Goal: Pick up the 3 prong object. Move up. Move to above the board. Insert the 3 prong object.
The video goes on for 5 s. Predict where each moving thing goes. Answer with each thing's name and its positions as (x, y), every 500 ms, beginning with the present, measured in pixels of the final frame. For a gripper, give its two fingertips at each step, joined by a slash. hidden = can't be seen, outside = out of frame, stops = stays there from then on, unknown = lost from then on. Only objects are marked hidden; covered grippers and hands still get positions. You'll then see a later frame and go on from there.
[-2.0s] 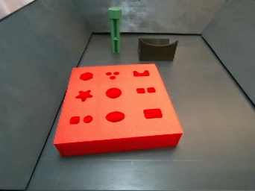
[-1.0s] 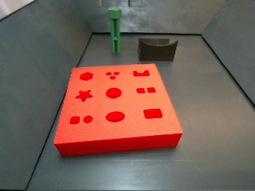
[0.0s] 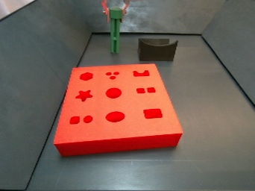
green three-prong peg: (116, 29) (116, 28) (117, 27) (117, 20) (116, 9) (116, 3) (116, 3) (118, 4) (122, 6) (124, 14) (124, 27)
gripper: (121, 22)/(110, 23) (122, 21)/(111, 21) (123, 20)/(113, 20) (123, 11)/(112, 11) outside outside outside outside outside outside (132, 17)/(114, 19)

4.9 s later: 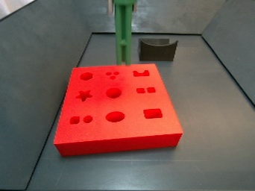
green three-prong peg: (124, 26) (122, 33) (116, 29) (115, 31) (113, 34) (108, 39) (111, 39) (114, 40) (109, 40) stops
gripper: (132, 13)/(114, 15) (128, 23)/(113, 26) (124, 20)/(107, 22) (124, 22)/(107, 23) (123, 25)/(106, 25) (117, 31)/(101, 30) (121, 31)/(105, 30) (124, 33)/(108, 31) (118, 32)/(102, 30) stops

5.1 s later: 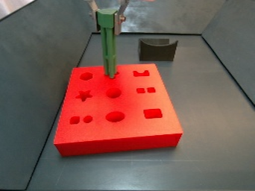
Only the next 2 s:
green three-prong peg: (109, 41) (109, 41) (109, 42) (110, 44) (112, 53)
gripper: (118, 34)/(102, 31) (118, 34)/(103, 31) (118, 34)/(103, 31) (119, 35)/(104, 32) (120, 45)/(106, 42)

